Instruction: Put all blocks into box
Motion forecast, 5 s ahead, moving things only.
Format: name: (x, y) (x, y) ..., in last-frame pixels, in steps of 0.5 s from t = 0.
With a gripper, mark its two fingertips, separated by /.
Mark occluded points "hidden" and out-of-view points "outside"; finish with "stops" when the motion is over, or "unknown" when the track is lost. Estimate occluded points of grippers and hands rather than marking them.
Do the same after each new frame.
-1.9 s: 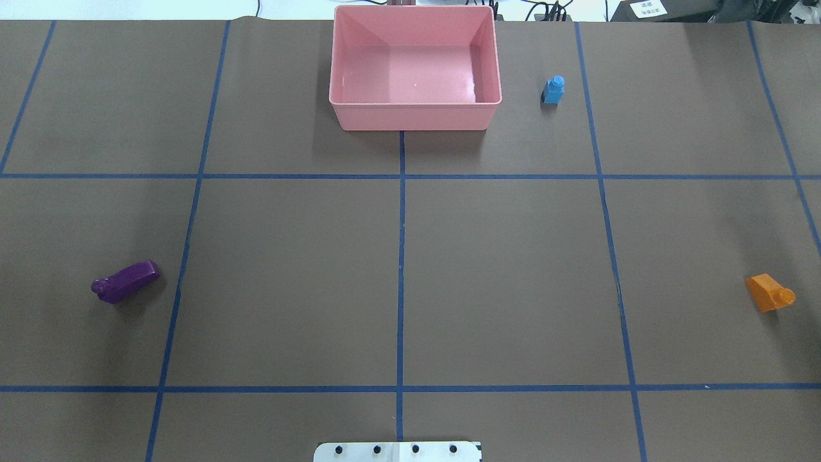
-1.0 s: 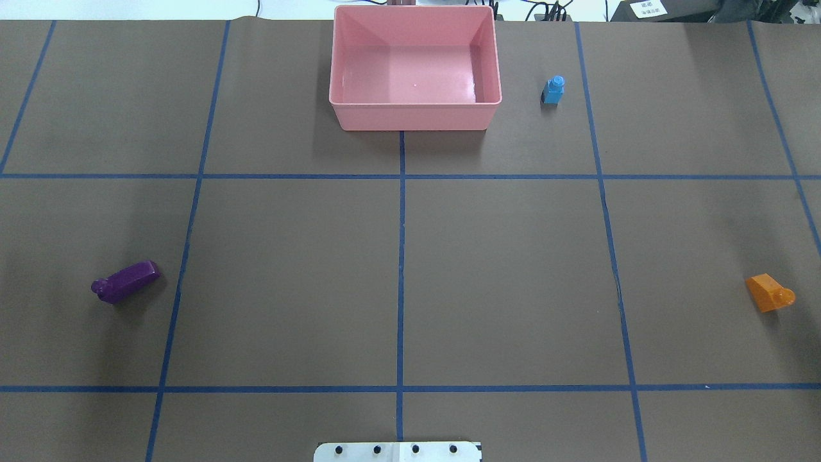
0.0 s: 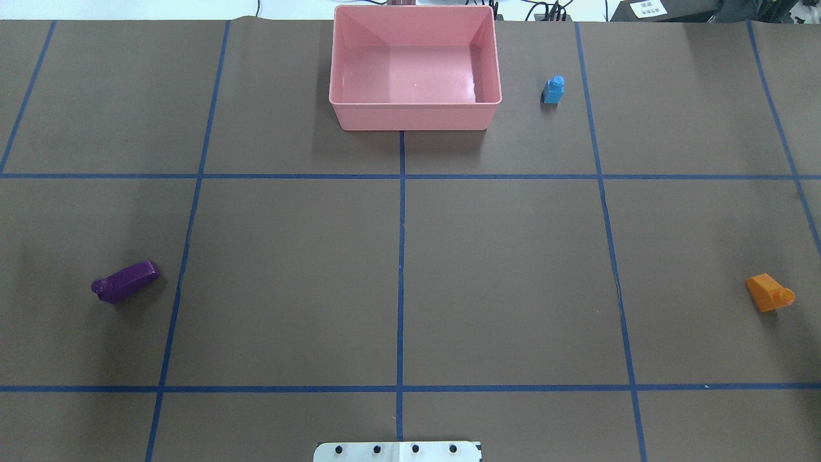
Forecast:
green block: hidden hidden hidden hidden hidden hidden hidden hidden (657, 87) (586, 55) (479, 40)
robot's left gripper: outside outside outside outside outside outside outside outside/(27, 190) outside/(18, 294) outside outside
robot's right gripper: outside outside outside outside outside outside outside outside (734, 117)/(751, 119) (572, 47)/(589, 53) (467, 27)/(484, 35)

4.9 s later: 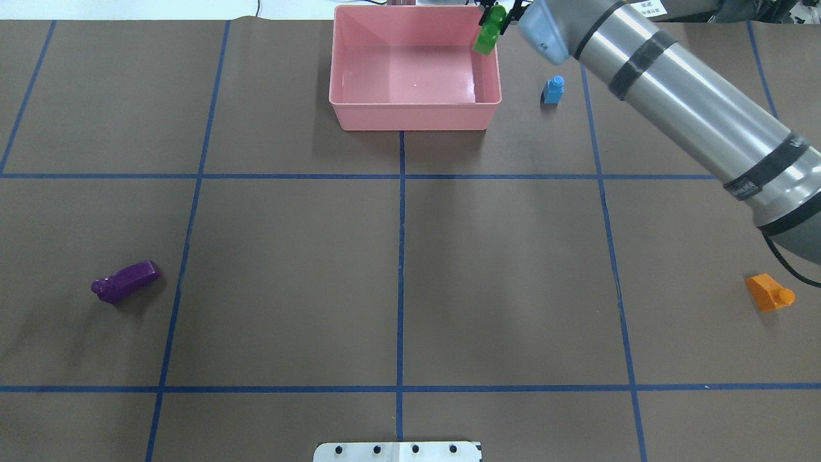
green block: (489, 31) (435, 83) (422, 87) stops
long blue block: hidden hidden hidden hidden hidden hidden (35, 361) (91, 268) (181, 152) (297, 58) (373, 40)
orange block: (770, 293) (770, 293) (770, 293) (770, 293) (770, 293) (770, 293) (770, 293) (770, 293) (770, 293) (762, 293) (726, 265)
robot's left gripper: outside outside outside outside outside outside (17, 367)/(29, 376) (83, 246)/(96, 252) (162, 135)/(177, 139) (286, 30)/(303, 30) (367, 18)/(382, 17)
robot's right gripper: (484, 26)/(501, 33) (431, 43)/(448, 53) (415, 33)/(456, 55) (428, 12)/(470, 37) (553, 25)/(593, 51) (676, 121)/(717, 137) (740, 223)/(784, 230) (753, 271)/(797, 275) (746, 282)/(790, 285) (744, 288)/(771, 289) (716, 264)/(731, 264)

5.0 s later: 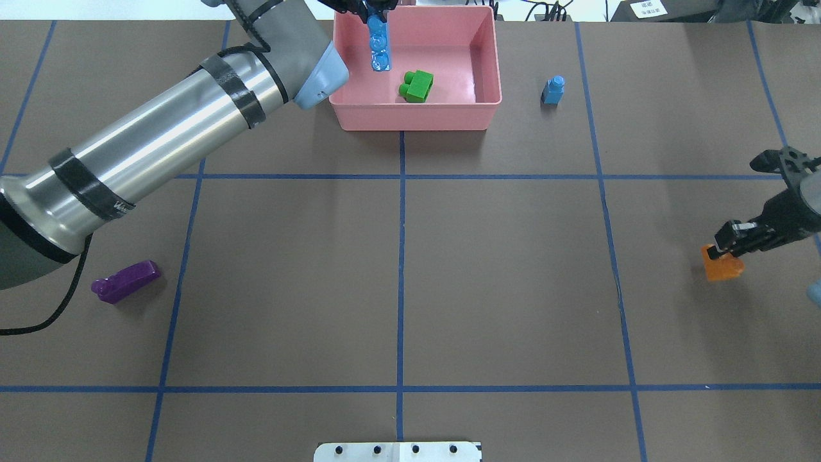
long blue block: (378, 40) (383, 69) (391, 69) stops
orange block: (722, 262) (597, 116) (476, 49) (434, 53) (459, 94) (455, 102) stops
purple block: (126, 281) (126, 281) (126, 281) (126, 281) (126, 281) (126, 281) (133, 284) (152, 237) (202, 132) (271, 47) (352, 20)
small blue block: (553, 90) (553, 90) (553, 90) hidden hidden hidden (553, 90) (553, 90) (553, 90) (553, 90) (547, 72)
robot's left gripper: (367, 18)/(383, 18) (361, 20)/(384, 19) (293, 64)/(341, 64) (180, 153)/(225, 170) (100, 223)/(133, 258) (106, 260)/(131, 296) (117, 285)/(131, 306) (139, 251)/(150, 264) (188, 142)/(204, 151) (265, 59)/(283, 65) (347, 14)/(365, 17)
robot's right gripper: (708, 254)/(723, 254) (591, 106)/(609, 110) (464, 29)/(481, 37) (429, 38)/(446, 46) (419, 20)/(461, 41) (428, 9)/(471, 31) (463, 0)/(506, 20) (522, 31)/(564, 43) (533, 82)/(574, 90) (541, 97)/(566, 101) (541, 79)/(557, 81)

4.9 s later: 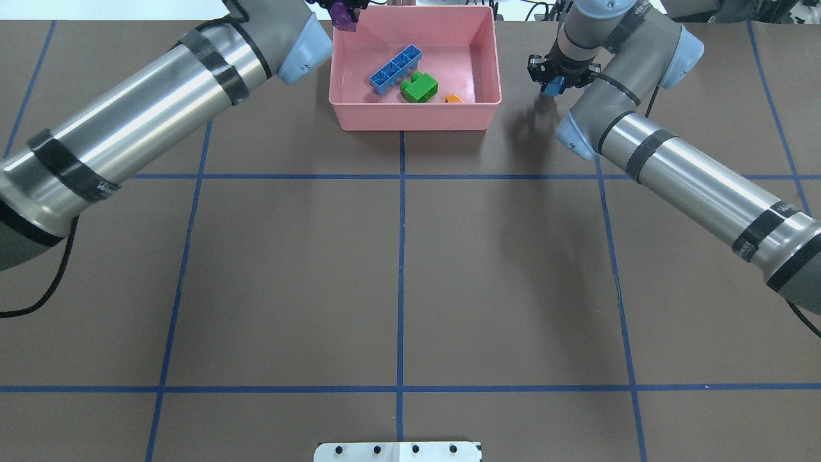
purple block: (345, 12) (383, 56) (380, 57) (374, 53) stops
small blue block: (553, 82) (519, 26) (490, 45) (463, 71) (448, 86) stops
robot's left gripper: (338, 17)/(356, 20) (363, 30)/(388, 33) (295, 13)/(345, 21) (145, 8)/(196, 25) (8, 48)/(57, 71) outside outside outside outside outside outside
robot's right gripper: (543, 87)/(558, 89) (510, 30)/(526, 33) (448, 41)/(465, 47) (425, 48)/(468, 63) (502, 59)/(547, 76) (674, 109)/(725, 116) (806, 155)/outside outside outside stops

